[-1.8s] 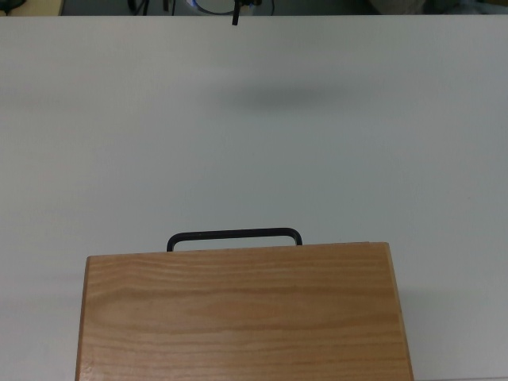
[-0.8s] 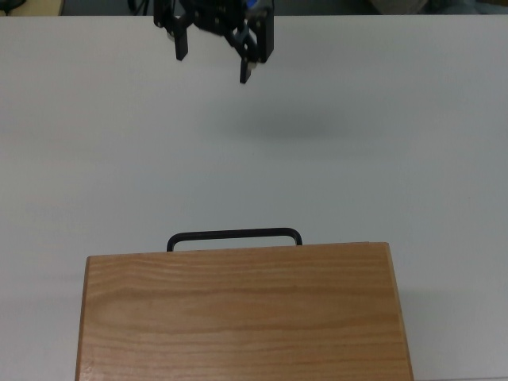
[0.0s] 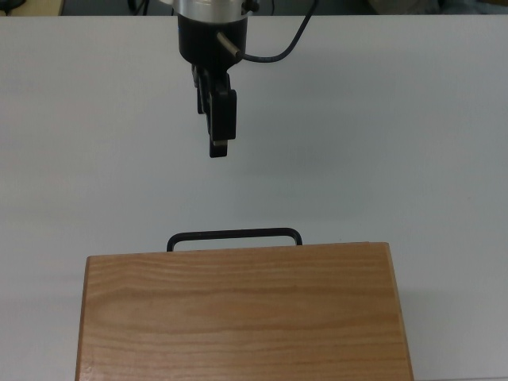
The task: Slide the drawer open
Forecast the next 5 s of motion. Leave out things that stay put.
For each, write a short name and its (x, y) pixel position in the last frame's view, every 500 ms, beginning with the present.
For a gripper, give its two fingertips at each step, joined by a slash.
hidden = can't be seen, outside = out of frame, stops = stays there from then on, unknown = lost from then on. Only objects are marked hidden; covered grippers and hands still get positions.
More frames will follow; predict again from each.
wooden drawer with black handle: (243, 330) (243, 330) (243, 329) (243, 324) (242, 312) (240, 284) (235, 244) (228, 206) (223, 178) (224, 161) (224, 160)
wooden cabinet: (243, 319) (243, 319) (243, 319) (243, 319) (243, 319) (243, 319) (240, 319) (236, 318) (234, 314) (235, 307) (236, 305)
gripper: (206, 115)/(217, 155) (230, 167)/(240, 205) (230, 210)/(240, 243) (227, 230)/(231, 245) (225, 237)/(226, 240) (223, 203)/(224, 206) (218, 160)/(219, 162) (211, 122)/(212, 124) (205, 92)/(206, 95) (209, 77)/(210, 80) (202, 36)/(213, 56)

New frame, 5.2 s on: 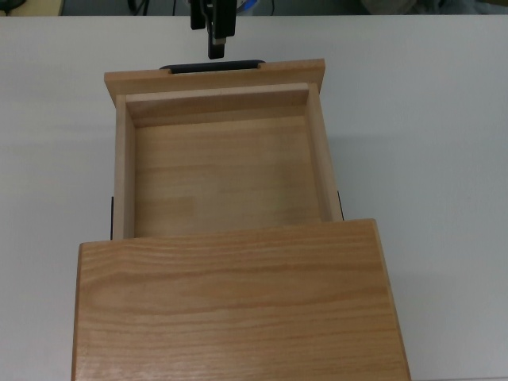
gripper: (200, 31)/(215, 57) (189, 5)/(232, 30) outside outside outside outside outside outside stops

